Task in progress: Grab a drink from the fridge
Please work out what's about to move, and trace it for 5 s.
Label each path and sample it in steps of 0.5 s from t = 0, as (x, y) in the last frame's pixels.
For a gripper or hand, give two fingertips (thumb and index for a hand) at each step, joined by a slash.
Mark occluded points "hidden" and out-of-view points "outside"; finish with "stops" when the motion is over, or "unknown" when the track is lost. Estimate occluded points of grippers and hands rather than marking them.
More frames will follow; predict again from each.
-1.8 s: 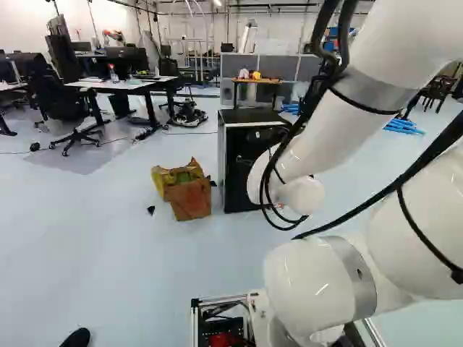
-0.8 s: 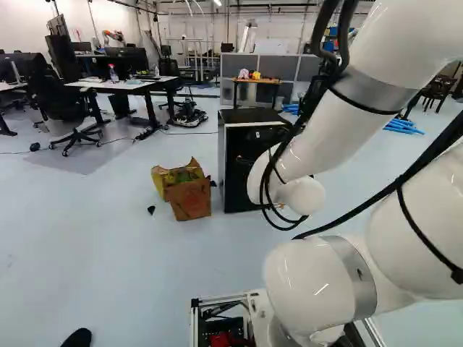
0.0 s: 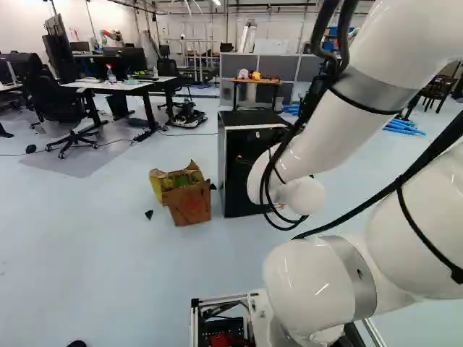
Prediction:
black mini fridge door: (256, 171) (258, 174) (260, 177) (263, 181) (274, 184) (278, 187) (279, 189) stops

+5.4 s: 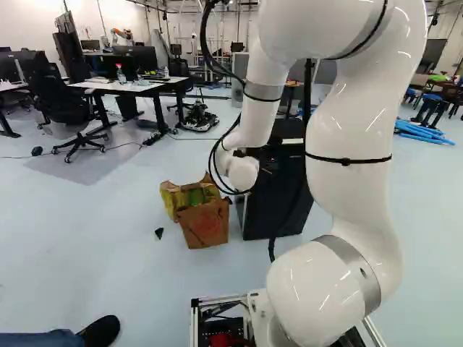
black mini fridge door: (281, 191) (281, 191) (281, 191) (281, 191) (281, 191) (282, 191) (283, 194) (284, 197) (287, 201) (290, 205) (294, 208)
robot's right gripper: (244, 153)/(271, 161) (246, 153)/(271, 162) (247, 149)/(272, 159) (250, 147)/(274, 159) (254, 147)/(277, 160) (258, 148)/(281, 162) (261, 151)/(284, 166) (267, 156)/(290, 172) (273, 161)/(296, 179) (280, 167)/(303, 186) (288, 173)/(311, 195)

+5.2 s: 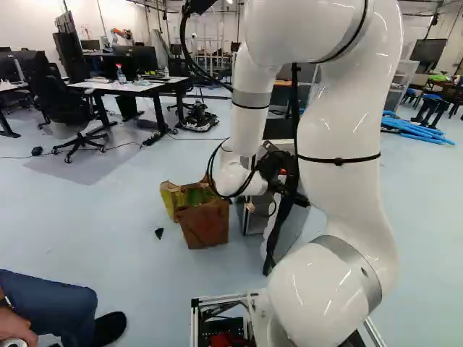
black mini fridge door: (296, 210) (301, 212) (307, 215) (314, 217) (322, 218) (331, 218) (337, 216) (344, 214) (351, 213) (354, 211) (357, 209)
robot's right gripper: (291, 176)/(314, 199) (300, 181)/(324, 206) (312, 183)/(334, 211) (324, 184)/(342, 215) (334, 186)/(347, 218) (346, 185)/(353, 217) (357, 186)/(357, 217) (369, 186)/(364, 216) (382, 186)/(373, 214) (397, 184)/(385, 211) (404, 176)/(397, 205)

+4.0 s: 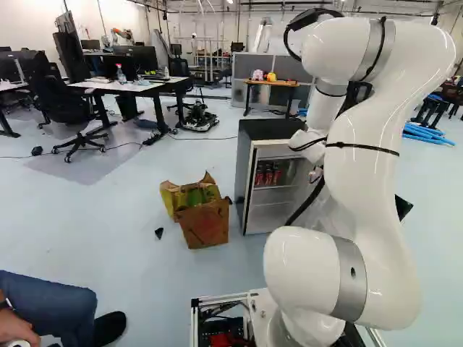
human hand: (2, 346)/(38, 346) (2, 345)/(36, 346) (2, 345)/(35, 346) (2, 345)/(35, 346) (2, 345)/(36, 346) (2, 346)/(30, 346) (14, 346)/(43, 346) outside outside outside outside
robot's right gripper: (382, 186)/(373, 214) (397, 184)/(385, 211) (404, 176)/(397, 205) (402, 167)/(407, 198) (393, 159)/(411, 188) (378, 151)/(406, 178) (364, 146)/(397, 169) (347, 144)/(381, 162) (328, 146)/(363, 158) (308, 151)/(340, 159) (291, 157)/(320, 161)

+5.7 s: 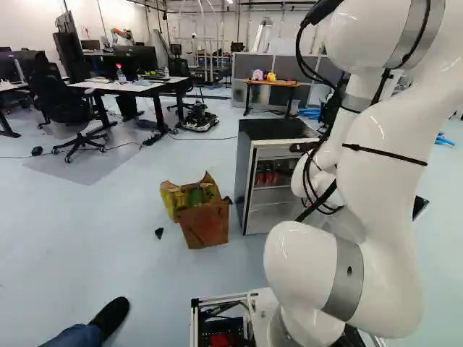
robot's right gripper: (277, 167)/(304, 167) (275, 173)/(301, 173) (273, 177)/(298, 178) (271, 179)/(295, 179) (269, 178)/(293, 178) (268, 178)/(290, 178) (266, 181)/(288, 181) (264, 183)/(284, 183) (262, 181)/(282, 181) stops

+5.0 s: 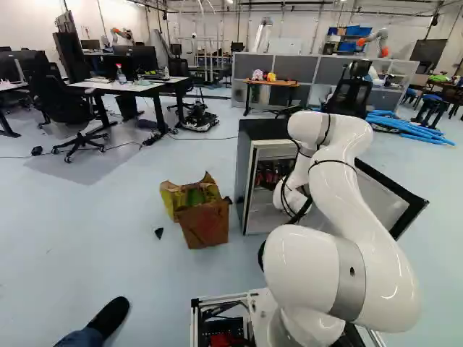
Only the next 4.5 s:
robot's right gripper: (260, 179)/(280, 178) (262, 179)/(277, 178) (262, 179)/(277, 178) (263, 179)/(276, 178) (263, 179)/(276, 178) (263, 179)/(275, 178) (262, 177)/(274, 176) (261, 175)/(273, 174) stops

